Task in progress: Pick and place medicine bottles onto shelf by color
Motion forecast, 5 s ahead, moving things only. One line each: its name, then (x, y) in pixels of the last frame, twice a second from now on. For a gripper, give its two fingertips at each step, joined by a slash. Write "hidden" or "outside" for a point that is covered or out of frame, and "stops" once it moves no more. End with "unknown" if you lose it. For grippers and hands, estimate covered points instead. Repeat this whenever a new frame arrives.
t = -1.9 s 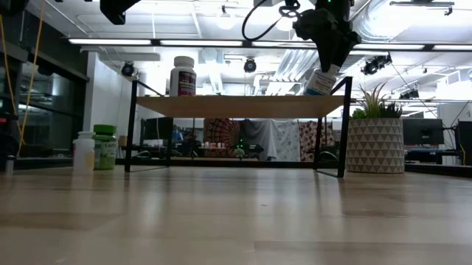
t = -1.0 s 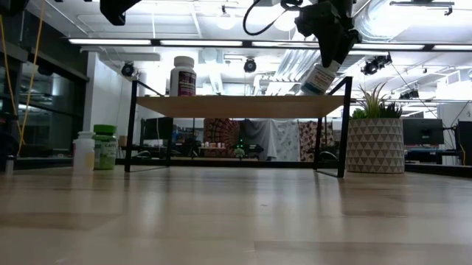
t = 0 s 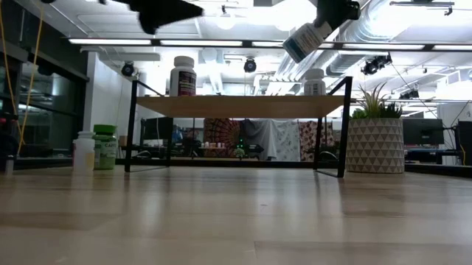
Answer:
white bottle with blue label: (307, 40) (307, 41) (307, 43) (311, 46) (312, 48) (310, 56) (316, 68) (318, 76) (315, 75) (316, 76) (318, 79)
robot's left gripper: (206, 12)/outside (261, 22)/(265, 23) (285, 48)/(285, 48) (287, 49)/(287, 49) (291, 61)/(291, 61) (287, 68)/(287, 68) (260, 25)/(260, 25) outside outside stops
robot's right gripper: (318, 29)/(324, 39) (316, 31)/(321, 40) (319, 33)/(324, 41) (319, 36)/(324, 43) (315, 35)/(321, 43) (311, 44)/(317, 49) (316, 58)/(323, 60) (315, 66)/(324, 67) (312, 65)/(322, 67) (314, 67)/(323, 69) (315, 70)/(325, 72)

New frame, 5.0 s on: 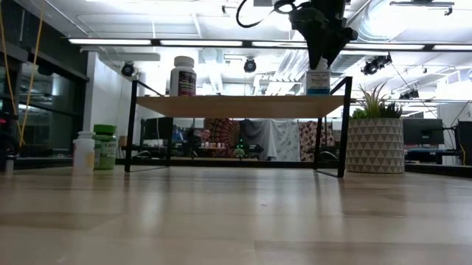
robot's left gripper: outside outside outside outside outside outside outside (128, 29)/(140, 21) (124, 73)/(132, 73) (129, 93)/(129, 93) (146, 95)/(146, 95)
robot's right gripper: (315, 70)/(325, 72) (313, 69)/(327, 72) (328, 29)/(337, 37) (347, 27)/(347, 51) outside/(320, 21) (317, 4)/(316, 27) stops

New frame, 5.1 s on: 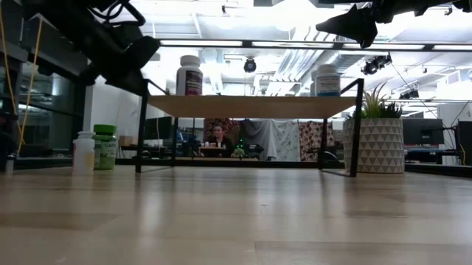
green bottle: (104, 147) (104, 147) (104, 147) (103, 147) (103, 147) (103, 147) (105, 147) (110, 128) (122, 81) (146, 43) (182, 53)
robot's left gripper: (150, 96)/(150, 96) (154, 86)/(155, 86) (132, 99)/(141, 98) (114, 101)/(128, 103) (102, 125)/(117, 131) (103, 131)/(119, 134) (103, 131)/(117, 134) (106, 129)/(116, 130) (115, 71)/(125, 71) (142, 26)/(150, 19) (183, 42)/(190, 38)

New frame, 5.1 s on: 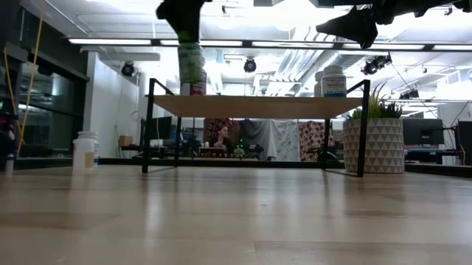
green bottle: (190, 57) (189, 66) (188, 75) stops
robot's left gripper: (189, 46)/(196, 43) (188, 59)/(190, 57) (192, 69)/(191, 67) (193, 69)/(191, 68) (191, 70)/(191, 69) (195, 52)/(196, 50) outside outside outside (172, 15)/outside (159, 21)/outside

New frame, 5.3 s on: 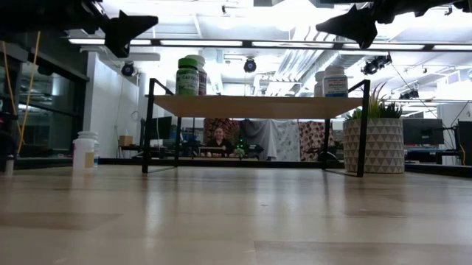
small plain white bottle: hidden hidden hidden hidden hidden hidden hidden hidden hidden (338, 71) (347, 79)
robot's left gripper: (158, 19)/outside (158, 19)/outside (158, 21)/outside (158, 28)/(142, 1) stops
robot's right gripper: (319, 2)/(316, 27) outside/(347, 9) outside outside outside outside outside outside (337, 41)/(346, 46) (334, 57)/(345, 62) (343, 68)/(353, 72)

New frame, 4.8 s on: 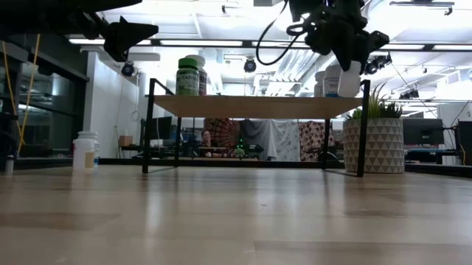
small plain white bottle: (350, 79) (342, 78) (342, 80) stops
robot's right gripper: (349, 72)/(358, 75) (341, 70)/(351, 73) (341, 74)/(350, 76) (342, 75)/(350, 77) (341, 73)/(351, 76) (340, 73)/(352, 77) (352, 52)/(360, 58) (375, 74)/(378, 87) (329, 38)/(329, 52) (324, 49)/(326, 62) (327, 9)/(319, 28)

